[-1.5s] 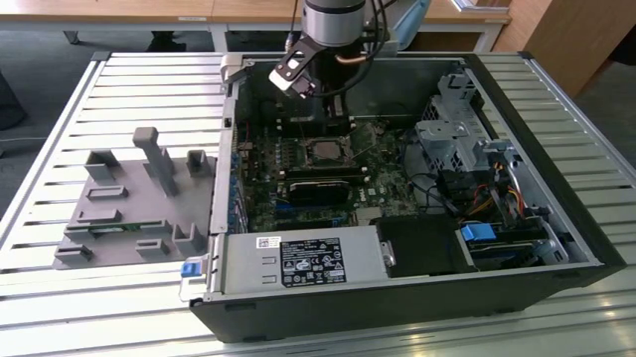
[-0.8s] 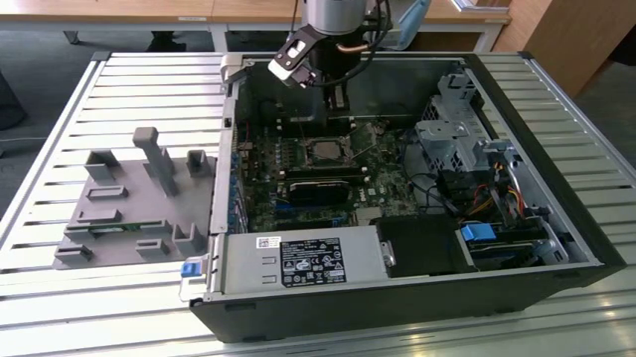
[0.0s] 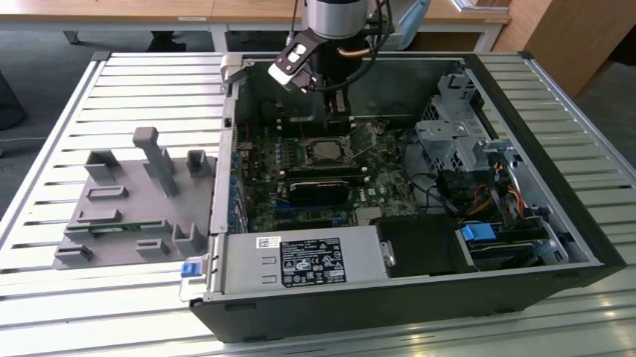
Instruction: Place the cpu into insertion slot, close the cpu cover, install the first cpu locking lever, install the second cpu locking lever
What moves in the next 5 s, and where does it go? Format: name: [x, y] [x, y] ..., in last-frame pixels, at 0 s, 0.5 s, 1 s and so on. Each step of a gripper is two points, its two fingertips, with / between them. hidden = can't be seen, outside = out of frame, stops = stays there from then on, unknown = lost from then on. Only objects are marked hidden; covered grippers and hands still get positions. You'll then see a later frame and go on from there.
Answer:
gripper: [332, 137]/[332, 137] [333, 138]/[333, 138] [338, 135]/[337, 135] [346, 135]/[346, 135] [352, 135]/[352, 135] [360, 135]/[360, 135] [365, 135]/[365, 135] [368, 136]/[368, 136] [370, 136]/[370, 136] [373, 135]/[373, 135] [376, 134]/[375, 134]

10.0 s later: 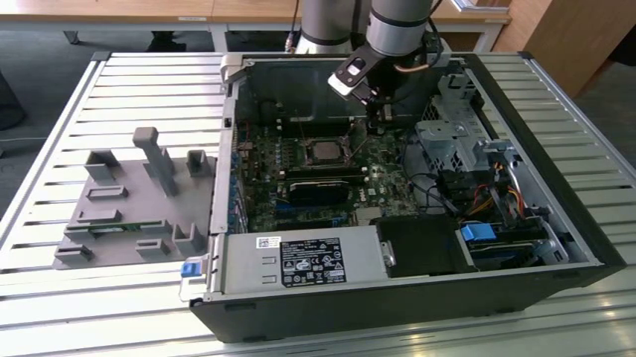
metal CPU socket cover: [356, 137] [353, 136] [350, 135] [348, 135] [346, 135] [334, 144] [327, 150] stops
gripper: [369, 139]/[368, 139] [364, 139]/[364, 139] [360, 140]/[360, 139] [357, 140]/[357, 140] [354, 140]/[354, 140] [351, 141]/[351, 141] [350, 142]/[350, 142] [347, 143]/[347, 143] [342, 143]/[342, 143] [336, 144]/[336, 143] [332, 144]/[332, 144]

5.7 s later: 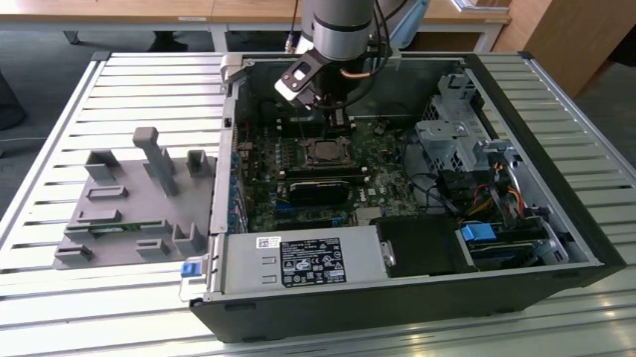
gripper: [329, 144]/[329, 144] [329, 144]/[329, 144] [329, 143]/[329, 143] [329, 142]/[329, 142] [329, 140]/[329, 139] [330, 134]/[330, 134] [331, 128]/[331, 128] stops

